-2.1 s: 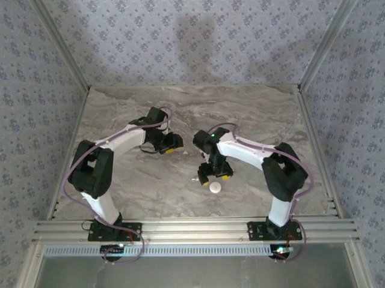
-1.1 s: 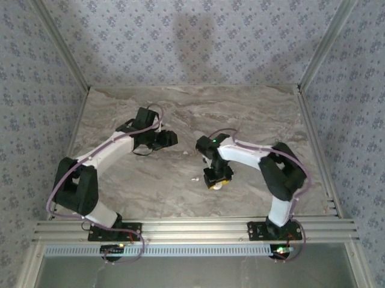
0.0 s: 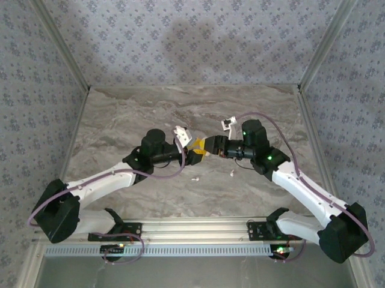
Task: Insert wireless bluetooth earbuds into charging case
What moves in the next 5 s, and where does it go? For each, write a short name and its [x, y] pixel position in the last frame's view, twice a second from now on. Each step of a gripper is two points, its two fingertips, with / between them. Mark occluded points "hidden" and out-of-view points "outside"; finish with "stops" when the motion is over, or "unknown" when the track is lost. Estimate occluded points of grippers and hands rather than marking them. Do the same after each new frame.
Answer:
white round charging case: hidden hidden [203, 140] [205, 145] [205, 146] [206, 148] [206, 154] [205, 153] [206, 151] [204, 149] [197, 147]
robot's left gripper: [201, 141]/[206, 150] [203, 141]/[206, 146] [202, 140]/[203, 144] [205, 143]/[205, 147] [205, 143]/[205, 147] [204, 144]/[204, 153] [204, 149]/[204, 159] [205, 152]/[205, 157] [205, 151]/[205, 154] [204, 152]/[205, 156] [193, 149]/[195, 152]
robot's right gripper: [201, 145]/[206, 146] [200, 144]/[208, 146] [216, 148]/[221, 134] [211, 145]/[211, 133] [209, 147]/[208, 140] [211, 150]/[211, 147] [211, 154]/[211, 151] [209, 154]/[209, 150] [212, 148]/[213, 139] [214, 141]/[216, 132] [221, 149]/[228, 147]

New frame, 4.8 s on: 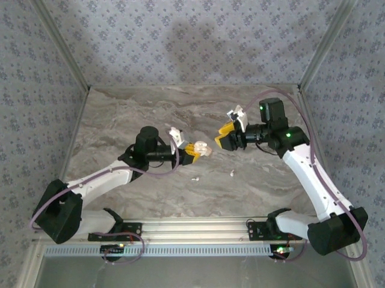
white round charging case: [200, 148] [193, 146] [193, 147] [193, 148] [193, 148] stops
robot's left gripper: [198, 150]/[199, 153] [191, 148]/[193, 151] [191, 149]/[193, 152] stops
robot's right gripper: [216, 140]/[220, 132] [222, 166]/[230, 166] [222, 168]/[232, 169] [222, 168]/[232, 167] [227, 175]/[237, 173] [230, 170]/[239, 166] [236, 180]/[238, 169] [234, 179]/[234, 168] [234, 179]/[234, 170] [232, 176]/[231, 168] [231, 177]/[231, 170]

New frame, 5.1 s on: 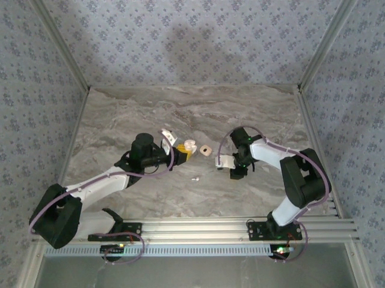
white round charging case: [190, 146] [189, 147] [192, 143] [202, 142] [204, 140] [206, 138] [207, 137] [207, 136] stops
white earbud: hidden hidden hidden [219, 144] [216, 141] [212, 138] [211, 135] stops
robot's left gripper: [188, 149]/[190, 151] [188, 149]/[189, 152] [191, 146]/[193, 148] [202, 143]/[204, 146] [206, 141]/[208, 144] [207, 139]/[208, 143] [207, 139]/[209, 142] [207, 138]/[209, 141] [207, 136]/[208, 139] stops
robot's right gripper: [231, 177]/[231, 171] [231, 176]/[231, 172] [224, 157]/[225, 153] [217, 142]/[219, 139] [211, 136]/[213, 132] [210, 138]/[212, 135] [210, 138]/[212, 134] [209, 136]/[212, 132] [210, 137]/[213, 133] [210, 138]/[215, 130] [215, 130]/[228, 121]

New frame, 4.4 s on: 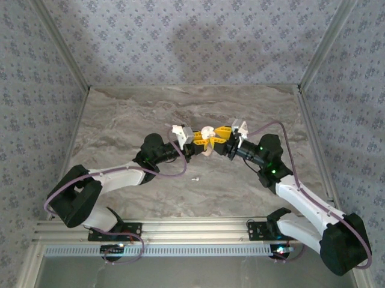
white round charging case: [208, 133] [207, 133] [206, 132] [204, 132] [198, 130] [193, 129] [168, 134] [155, 135] [152, 135] stops
white earbud: [211, 134] [210, 133] [210, 132] [207, 132] [202, 130] [196, 129] [171, 133] [159, 134] [156, 133] stops
robot's left gripper: [207, 135]/[209, 139] [205, 134]/[207, 137] [205, 134]/[207, 138] [205, 134]/[207, 137] [204, 133]/[206, 136] [195, 130]/[197, 133] [171, 137]/[173, 138] [156, 138]/[158, 139] [152, 138]/[155, 138] stops
robot's right gripper: [210, 138]/[215, 131] [214, 134]/[226, 122] [209, 135]/[222, 130] [208, 137]/[220, 132] [214, 132]/[225, 129] [214, 135]/[223, 134] [199, 165]/[208, 171] [194, 177]/[201, 183] [192, 176]/[197, 181] [192, 167]/[198, 171] [190, 169]/[196, 170]

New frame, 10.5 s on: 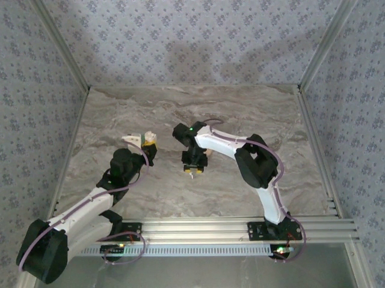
white round charging case: [150, 137] [150, 138] [150, 138] [151, 139] [160, 141] [180, 144] [191, 143] [192, 142] hidden hidden [197, 143]
white earbud: [154, 136] [153, 137] [154, 137] [154, 137] [164, 142] [184, 145] [194, 145] hidden hidden hidden [200, 146]
white earbud: [191, 175] [191, 175] [192, 175] [192, 175] [196, 174] hidden hidden hidden hidden hidden [199, 142]
robot's left gripper: [150, 141]/[153, 141] [149, 141]/[153, 142] [149, 141]/[153, 142] [150, 141]/[153, 142] [157, 144]/[160, 145] [179, 146]/[181, 148] [191, 144]/[193, 147] [194, 143]/[195, 145] [194, 141]/[195, 144] [194, 141]/[195, 143] [194, 144]/[195, 147]
robot's right gripper: [190, 171]/[197, 172] [189, 172]/[195, 172] [189, 173]/[194, 173] [189, 173]/[194, 173] [193, 171]/[197, 171] [197, 147]/[201, 147] [197, 133]/[201, 133] [191, 136]/[195, 134] [190, 139]/[194, 137] [187, 139]/[197, 134] [198, 134]/[209, 124]

